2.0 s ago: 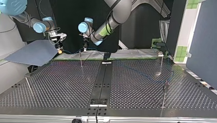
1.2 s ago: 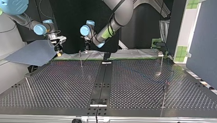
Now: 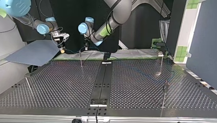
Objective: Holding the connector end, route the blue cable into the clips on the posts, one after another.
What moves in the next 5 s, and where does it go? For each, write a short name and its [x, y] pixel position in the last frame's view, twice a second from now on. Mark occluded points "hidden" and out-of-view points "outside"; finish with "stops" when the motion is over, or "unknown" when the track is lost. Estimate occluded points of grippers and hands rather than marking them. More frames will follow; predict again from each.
robot's left gripper: [86, 49] [84, 48] [84, 49] [83, 47] [86, 49] [85, 49] [85, 53] [86, 54] [88, 57] [87, 57] [86, 59]
robot's right gripper: [63, 50] [63, 47] [64, 48] [64, 48] [67, 47] [68, 47] [63, 53] [63, 55] stops

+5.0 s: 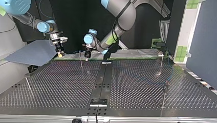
blue cable: [126, 70] [126, 70] [126, 70] [126, 70] [126, 70] [125, 70] [124, 69] [124, 69] [123, 68] stops
robot's left gripper: [86, 59] [89, 60] [88, 59] [90, 61] [92, 62] [90, 60] [90, 60] [90, 55] [86, 51] [83, 51] [83, 51]
robot's right gripper: [62, 55] [61, 56] [60, 59] [60, 58] [55, 60] stops

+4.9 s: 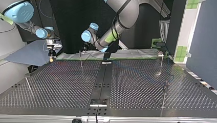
robot's left gripper: [83, 51] [82, 50] [81, 50] [82, 50] [82, 50] [81, 54] [84, 55] [87, 54] [89, 51] [93, 48] [98, 43]

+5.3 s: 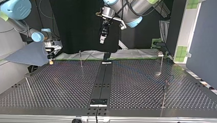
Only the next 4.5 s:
robot's left gripper: [101, 40] [108, 33] [111, 30] [113, 32] stops
robot's right gripper: [53, 62] [50, 64] [48, 66] [50, 66] stops

